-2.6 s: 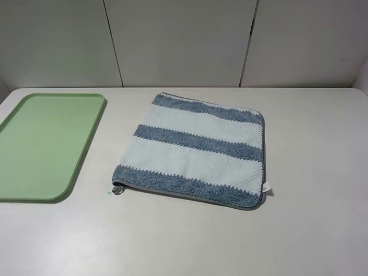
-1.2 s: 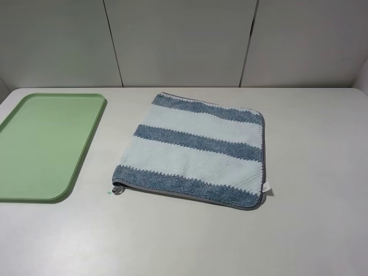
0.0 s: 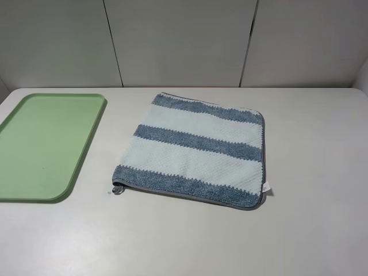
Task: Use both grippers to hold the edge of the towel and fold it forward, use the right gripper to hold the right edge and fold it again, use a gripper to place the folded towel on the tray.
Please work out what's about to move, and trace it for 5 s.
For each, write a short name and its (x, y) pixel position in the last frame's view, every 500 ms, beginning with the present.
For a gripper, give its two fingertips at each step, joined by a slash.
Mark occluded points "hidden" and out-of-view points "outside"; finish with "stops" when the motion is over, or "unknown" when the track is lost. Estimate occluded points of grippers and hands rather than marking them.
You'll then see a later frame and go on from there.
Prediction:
left gripper: outside outside outside (29, 168)/(28, 112) (36, 172)/(38, 117) (57, 179)/(67, 125) (78, 186)/(92, 132) (92, 195)/(105, 145) (110, 205)/(122, 160) (113, 209)/(126, 166) (114, 209)/(126, 166)
right gripper: outside outside (342, 189)/(367, 143) (318, 190)/(343, 142) (307, 190)/(318, 140) (300, 195)/(306, 146) (294, 199)/(298, 154) (291, 196)/(296, 152) (289, 193)/(295, 150) stops

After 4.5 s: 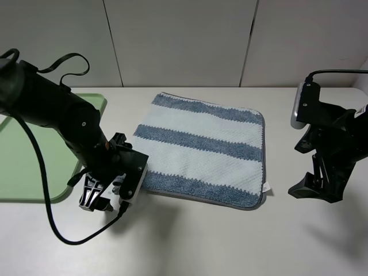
left gripper: (113, 209)/(126, 166) (114, 209)/(126, 166) (114, 209)/(127, 166) (115, 209)/(127, 166) (116, 206)/(127, 169) (120, 200)/(127, 175) (123, 190)/(127, 182) (125, 185)/(127, 181) (123, 184)/(125, 180) (118, 180)/(120, 176) (112, 175)/(114, 170)
right gripper: (288, 192)/(294, 148) (289, 192)/(293, 148) (275, 203)/(278, 161) (252, 212)/(257, 172) (245, 220)/(249, 183) (242, 217)/(246, 191) (239, 209)/(243, 196) (238, 198)/(241, 192) (239, 195)/(241, 191) (243, 194)/(244, 190) (244, 189)/(246, 185)

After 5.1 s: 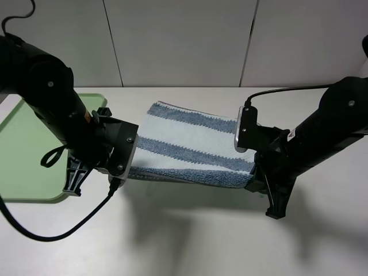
blue and white striped towel: (194, 149) (195, 148) (195, 148) (196, 148) (197, 144) (197, 143) (197, 142) (197, 140) (199, 137) (204, 137) (206, 136)
left gripper: (111, 174)/(113, 170) (107, 169)/(109, 165) (106, 165)/(108, 161) (108, 161)/(110, 157) (112, 153)/(113, 149) (119, 140)/(120, 136) (127, 126)/(128, 123) (131, 117)/(132, 113) (133, 114)/(134, 111) (143, 113)/(145, 110) (145, 112)/(146, 108)
right gripper: (244, 188)/(246, 184) (248, 179)/(250, 176) (252, 174)/(253, 171) (255, 172)/(256, 169) (252, 146)/(254, 143) (251, 142)/(253, 139) (251, 137)/(253, 134) (249, 130)/(251, 127) (246, 120)/(248, 117) (256, 119)/(258, 117) (259, 118)/(261, 116)

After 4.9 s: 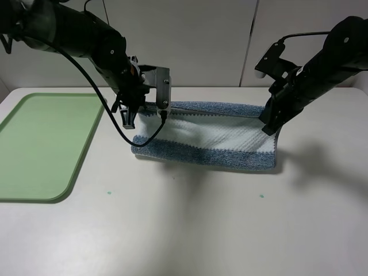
left gripper: (145, 112)/(146, 108) (144, 114)/(147, 106) (145, 122)/(151, 99) (146, 121)/(152, 97) (146, 119)/(151, 95) (145, 116)/(151, 93) (136, 108)/(142, 90) (109, 96)/(117, 88) (93, 85)/(101, 76) stops
right gripper: (259, 118)/(260, 116) (260, 119)/(261, 116) (261, 121)/(263, 116) (255, 130)/(260, 116) (253, 132)/(258, 117) (252, 134)/(255, 118) (252, 136)/(255, 120) (251, 136)/(255, 120) (251, 136)/(255, 120) (250, 136)/(254, 119) (247, 130)/(283, 128)

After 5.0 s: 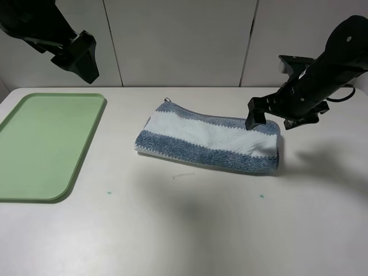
blue and white striped towel: (208, 140) (208, 140) (208, 140) (209, 140) (215, 140) (225, 141) (236, 141) (266, 144) (275, 148) (271, 149) (258, 143)
right gripper: (247, 129)/(286, 129) (252, 134)/(291, 137) (253, 145)/(290, 150) (255, 152)/(283, 157) (264, 152)/(282, 153) (277, 148)/(290, 147) (289, 144)/(297, 142) (320, 140)/(327, 138) (328, 142)/(334, 141) (314, 137)/(321, 135) (287, 121)/(294, 120)

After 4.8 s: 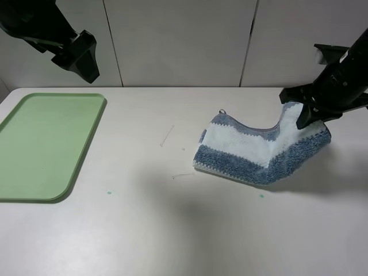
blue and white striped towel: (264, 147) (249, 137) (233, 132) (224, 139) (217, 134) (213, 135) (212, 139) stops
right gripper: (298, 129)/(305, 127) (271, 111)/(278, 110) (248, 104)/(255, 103) (234, 118)/(241, 116) (218, 113)/(225, 112) (204, 112)/(217, 112) (177, 110)/(215, 112) (173, 110)/(205, 111) (187, 106)/(201, 104) (209, 99)/(226, 98) (231, 102)/(251, 103)

